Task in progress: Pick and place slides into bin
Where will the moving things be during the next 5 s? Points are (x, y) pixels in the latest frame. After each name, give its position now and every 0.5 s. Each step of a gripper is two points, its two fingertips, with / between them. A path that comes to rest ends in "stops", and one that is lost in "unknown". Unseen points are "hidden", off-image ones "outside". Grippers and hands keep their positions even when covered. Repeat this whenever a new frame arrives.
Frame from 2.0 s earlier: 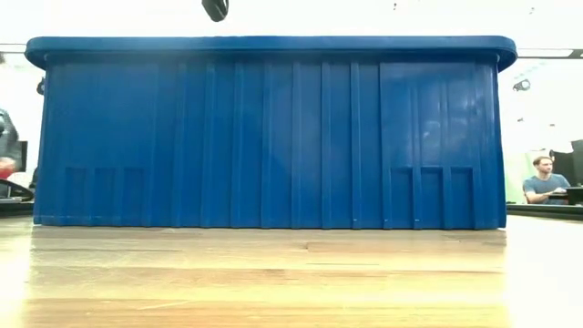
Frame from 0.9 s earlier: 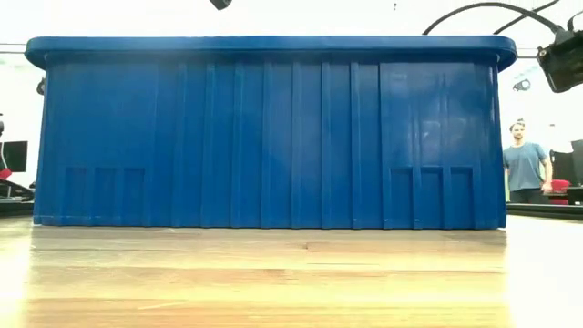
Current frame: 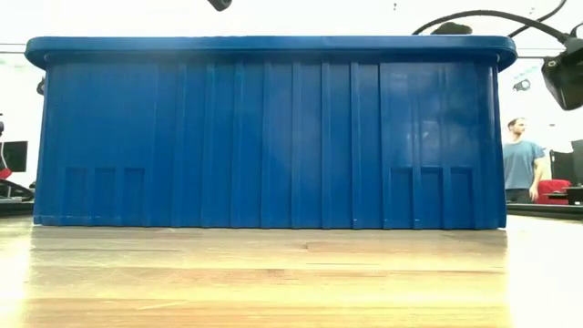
green slide sandal: hidden (569, 214) (569, 213) (574, 212) (574, 209) (551, 52) hidden (364, 4) (357, 28) hidden hidden
right gripper: outside outside outside outside outside outside outside outside (343, 31)/(359, 29) (320, 68)/(332, 69) (332, 102)/(343, 103)

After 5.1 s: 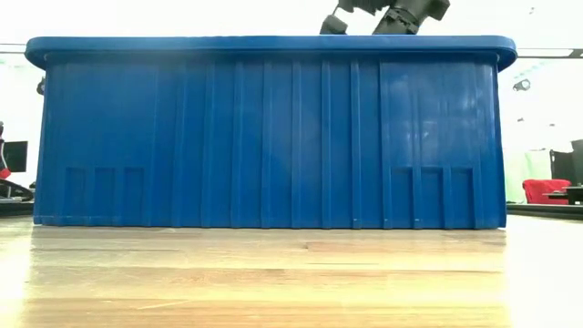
right gripper: (337, 108)/(348, 109) (351, 123)/(362, 125) (360, 136)/(371, 138) (365, 151)/(380, 153) (359, 149)/(382, 151) (339, 121)/(371, 125) (310, 70)/(345, 68) outside outside outside outside

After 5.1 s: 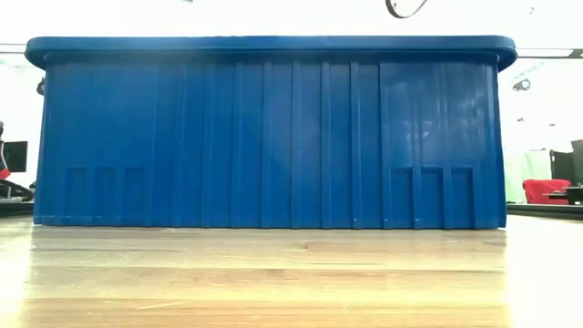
green slide sandal: hidden hidden hidden hidden hidden hidden (554, 53) hidden hidden hidden (279, 8)

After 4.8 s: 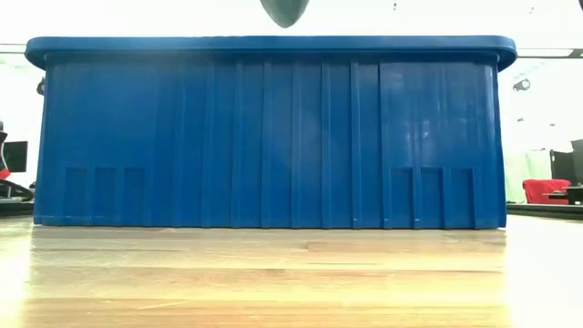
green slide sandal: (285, 6) (271, 11) (290, 35) hidden hidden hidden hidden hidden hidden hidden hidden
right gripper: outside outside (266, 46)/(277, 47) (248, 82)/(259, 84) (235, 109)/(246, 111) (219, 135)/(230, 137) (202, 148)/(223, 150) (198, 129)/(227, 132) (201, 100)/(232, 104) (202, 77)/(235, 82) outside

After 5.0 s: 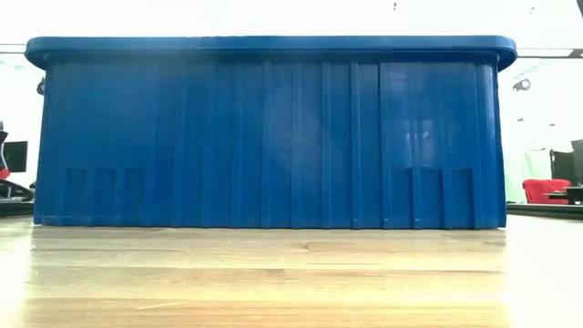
right gripper: outside outside outside (443, 3)/(450, 12) (467, 12)/(469, 19) (461, 30)/(464, 36) (461, 34)/(464, 40) (461, 39)/(464, 44) (461, 43)/(464, 48) (461, 49)/(464, 53) (461, 55)/(464, 59)

